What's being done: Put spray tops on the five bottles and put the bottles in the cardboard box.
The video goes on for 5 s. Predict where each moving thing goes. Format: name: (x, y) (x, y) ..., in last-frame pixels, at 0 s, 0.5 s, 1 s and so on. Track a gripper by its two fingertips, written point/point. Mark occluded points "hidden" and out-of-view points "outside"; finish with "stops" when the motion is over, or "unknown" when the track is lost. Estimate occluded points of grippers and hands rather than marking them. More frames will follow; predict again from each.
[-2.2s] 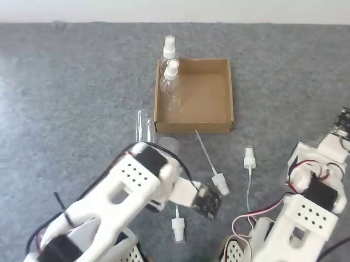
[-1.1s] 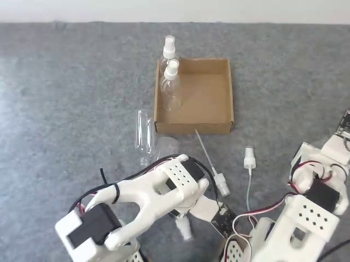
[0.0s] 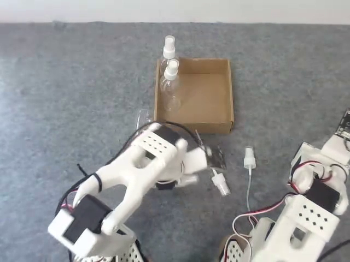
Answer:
white spray top with tube: (178, 183) (180, 187) (179, 186) (176, 182) (174, 178) (174, 174) (172, 171) (168, 169) (164, 164) (162, 158) (159, 147)
clear plastic bottle: hidden hidden hidden hidden hidden hidden hidden hidden hidden (291, 147) (273, 144)
left gripper: (173, 176)/(173, 187) (174, 177)/(178, 188) (179, 172)/(187, 181) (185, 169)/(193, 178) (185, 167)/(193, 176) (186, 159)/(195, 168) (185, 152)/(195, 161) (181, 146)/(192, 154) (177, 142)/(192, 152) (176, 138)/(192, 149) (160, 129)/(176, 137)
right gripper: (302, 150)/(325, 155) (302, 150)/(325, 155) (302, 150)/(325, 155) (302, 150)/(325, 155) (302, 150)/(325, 155) (302, 150)/(325, 155) (299, 148)/(323, 153) (294, 145)/(319, 150) (287, 141)/(313, 146) (278, 136)/(307, 139) (258, 133)/(288, 133)

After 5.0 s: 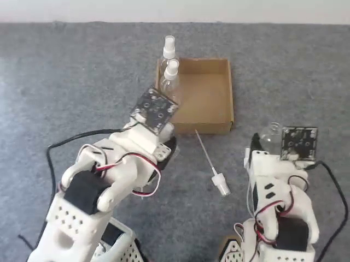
white spray top with tube: (159, 146) (143, 139) (132, 136) (121, 133) (116, 129) (122, 123) (127, 117) (138, 118) (153, 121) stops
clear plastic bottle: (271, 144) (246, 143) (231, 147) (217, 152) (206, 155) (200, 157) (194, 158) (189, 160) (186, 163) stops
left gripper: (159, 129)/(175, 136) (143, 123)/(161, 128) (129, 121)/(148, 124) (114, 118)/(135, 119) (106, 114)/(129, 114) (107, 108)/(133, 109) (109, 103)/(138, 103) (121, 102)/(149, 104) (139, 105)/(165, 110) stops
right gripper: (256, 133)/(287, 133) (228, 135)/(257, 129) (214, 141)/(241, 132) (200, 147)/(225, 135) (189, 151)/(213, 138) (184, 155)/(206, 139) (179, 158)/(200, 141) (175, 162)/(194, 142) (172, 165)/(190, 144) stops

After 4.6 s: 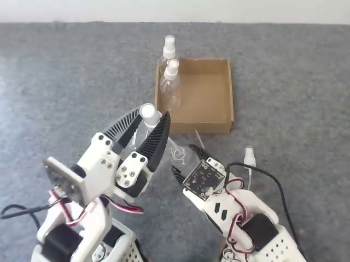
white spray top with tube: (156, 122) (155, 121) (169, 131) (172, 133) (174, 136) (184, 141) (185, 141) (188, 142) stops
clear plastic bottle: (185, 163) (185, 163) (185, 163) (188, 161) (191, 159) (193, 157) (194, 157) (196, 157) (201, 155) stops
left gripper: (142, 105)/(168, 111) (142, 104)/(166, 110) (159, 113)/(182, 120) (162, 115)/(183, 122) (165, 117)/(185, 125) (176, 122)/(196, 132) (178, 123)/(197, 132) (181, 124)/(199, 133) (184, 124)/(201, 134) (187, 125)/(201, 133) (187, 125)/(201, 134)
right gripper: (172, 166)/(189, 145) (172, 166)/(189, 145) (172, 166)/(189, 145) (174, 164)/(191, 141) (176, 163)/(192, 138) (178, 163)/(195, 136) (179, 163)/(196, 136) (181, 163)/(198, 134) (185, 162)/(201, 133) stops

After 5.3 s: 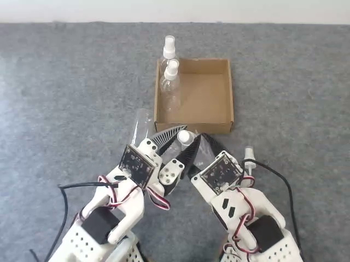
white spray top with tube: (190, 143) (191, 145) (194, 144) (197, 141) (203, 141) (203, 139) (205, 137) (202, 127) (208, 115) (195, 99) (183, 94)
clear plastic bottle: (202, 153) (202, 155) (202, 155) (201, 154) (207, 153) (207, 152) (207, 150) (202, 137) (204, 118) (193, 106) (184, 104)
left gripper: (187, 126)/(201, 134) (189, 128)/(203, 137) (189, 133)/(204, 144) (188, 139)/(206, 152) (171, 129)/(191, 139) (143, 115)/(164, 122) (94, 114)/(115, 112) (84, 120)/(104, 116) (85, 121)/(105, 117) (81, 121)/(102, 118) (80, 122)/(100, 118)
right gripper: (187, 162)/(202, 133) (187, 162)/(201, 134) (186, 158)/(204, 134) (185, 152)/(207, 135) (191, 147)/(213, 132) (191, 145)/(213, 130) (190, 145)/(214, 132) (186, 133)/(211, 120) (189, 118)/(216, 104) (178, 103)/(203, 89) (167, 98)/(192, 85)

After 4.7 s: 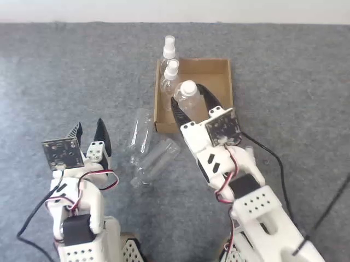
white spray top with tube: (188, 92) (180, 95) (175, 95) (172, 94) (171, 96) (170, 97) (170, 98) (172, 98) (174, 98) stops
clear plastic bottle: (188, 102) (181, 105) (176, 105) (174, 105) (173, 106) (172, 107) (171, 109) (173, 109) stops
right gripper: (172, 97)/(197, 83) (165, 100)/(188, 87) (161, 101)/(183, 88) (159, 102)/(181, 89) (159, 104)/(181, 91) (159, 106)/(180, 93) (159, 108)/(180, 96) (160, 108)/(182, 96) (162, 109)/(185, 97) (164, 109)/(187, 98) (165, 109)/(188, 98)

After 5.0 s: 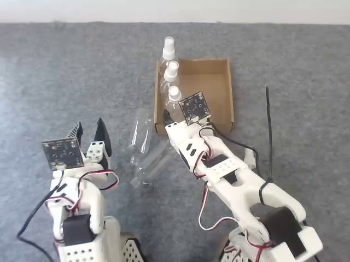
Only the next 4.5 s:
clear plastic bottle: (156, 162) (156, 162) (156, 162) (156, 162) (156, 162) (156, 162) (159, 163) (162, 165) (166, 168) (163, 164)
left gripper: (80, 122)/(100, 118) (80, 122)/(100, 118) (74, 122)/(94, 118) (68, 123)/(88, 118) (61, 124)/(81, 118) (55, 126)/(74, 117) stops
right gripper: (165, 109)/(188, 98) (166, 111)/(190, 99) (171, 117)/(197, 105) (177, 123)/(203, 110) (169, 136)/(191, 121) (156, 151)/(175, 134) (154, 158)/(171, 146) (158, 159)/(174, 157) (162, 160)/(178, 168) (162, 154)/(177, 168)

